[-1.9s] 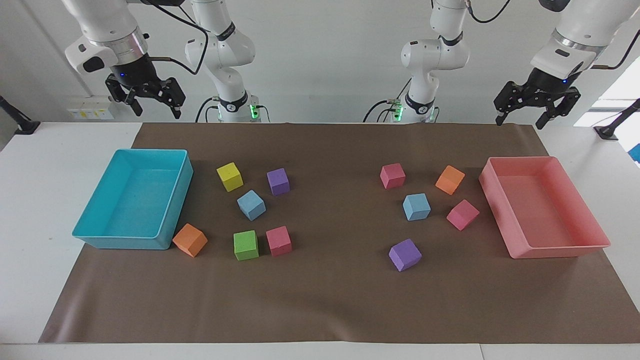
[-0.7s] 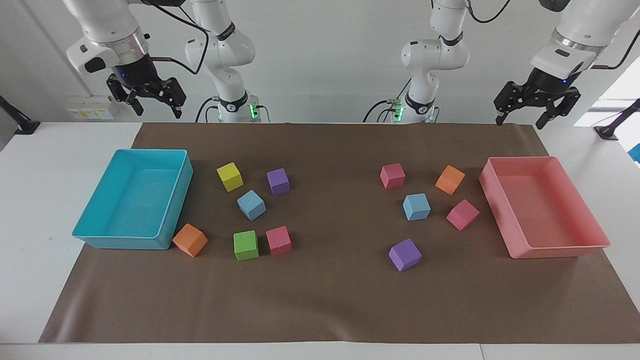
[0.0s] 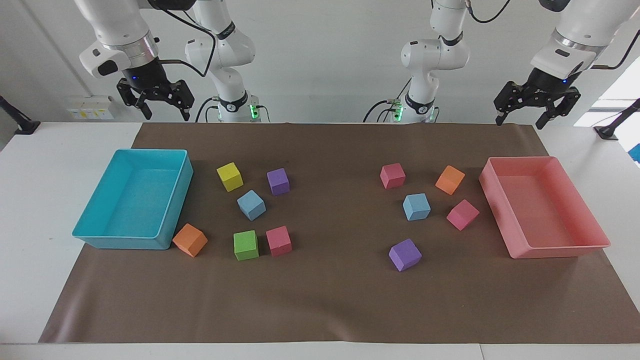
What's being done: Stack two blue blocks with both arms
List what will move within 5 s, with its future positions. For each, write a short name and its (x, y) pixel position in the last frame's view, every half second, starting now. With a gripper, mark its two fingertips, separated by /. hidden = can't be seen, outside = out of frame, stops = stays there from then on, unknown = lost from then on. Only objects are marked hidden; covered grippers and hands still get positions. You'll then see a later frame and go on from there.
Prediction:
blue block: (251, 205) (251, 205) (251, 205) (251, 205) (251, 205) (251, 205) (253, 205) (258, 203) (256, 192) (287, 193) (318, 199)
robot's right gripper: (151, 117)/(186, 118) (179, 146)/(212, 139) (215, 180)/(241, 164) (230, 196)/(250, 177) (235, 204)/(254, 185) (237, 207)/(256, 188) (242, 210)/(259, 191) (249, 205)/(262, 195) (246, 191)/(263, 185) (274, 188)/(291, 184) (313, 199)/(329, 197)

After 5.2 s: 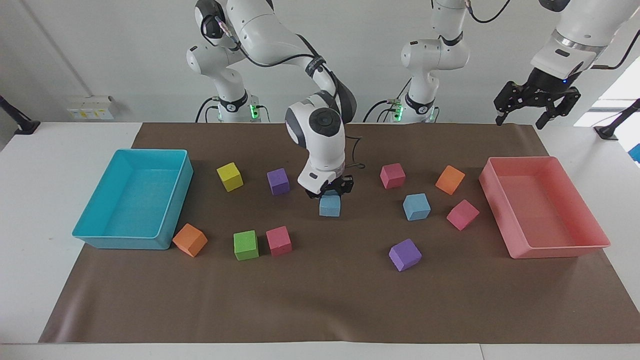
robot's left gripper: (501, 123)/(539, 126) (501, 123)/(539, 126) (501, 123)/(539, 126) (501, 123)/(539, 126) (501, 123)/(539, 126) (495, 120)/(532, 124) (487, 145)/(523, 149) (456, 172)/(490, 175) (422, 196)/(451, 197) (410, 207)/(437, 207) (407, 206)/(433, 206)
robot's right gripper: (321, 202)/(338, 199) (332, 207)/(347, 203) (329, 207)/(344, 203) (327, 206)/(343, 202) (324, 202)/(350, 196) (299, 194)/(328, 188) (278, 193)/(309, 185) (286, 195)/(312, 185) (308, 208)/(318, 204) (315, 205)/(315, 205) (312, 207)/(312, 207)

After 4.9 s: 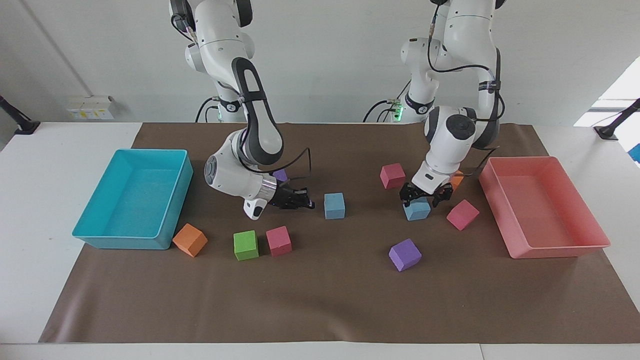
blue block: (416, 207) (416, 207) (419, 207) (413, 204) (386, 199) (381, 197) (375, 195) (355, 192) (335, 195) stops
robot's left gripper: (407, 207)/(433, 207) (408, 207)/(432, 207) (412, 209)/(428, 209) (405, 204)/(422, 205) (378, 198)/(395, 199) (373, 197)/(390, 197) (367, 193)/(384, 193) (344, 193)/(362, 193) (326, 194)/(342, 193) stops

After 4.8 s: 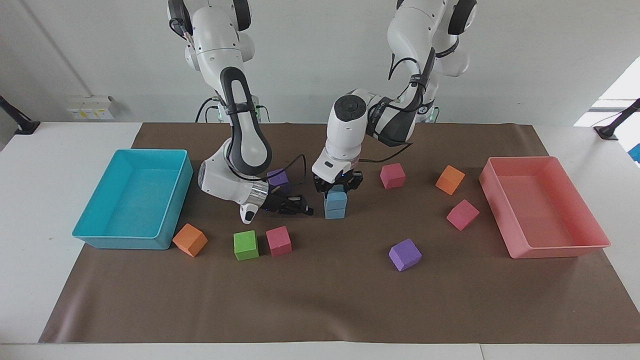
robot's left gripper: (327, 197)/(343, 196) (326, 197)/(343, 196) (322, 195)/(347, 194) (322, 196)/(350, 193) (330, 197)/(358, 195) (359, 173)/(391, 171) (406, 163)/(439, 164) (458, 154)/(493, 156) (483, 122)/(519, 125) stops
robot's right gripper: (312, 213)/(312, 213) (312, 213)/(312, 213) (311, 214)/(311, 214) (313, 214)/(313, 214) (312, 212)/(312, 212) (259, 194)/(271, 189) (214, 189)/(246, 185) (172, 156)/(206, 156) (145, 139)/(178, 141) (131, 118)/(166, 120) (127, 94)/(164, 95)

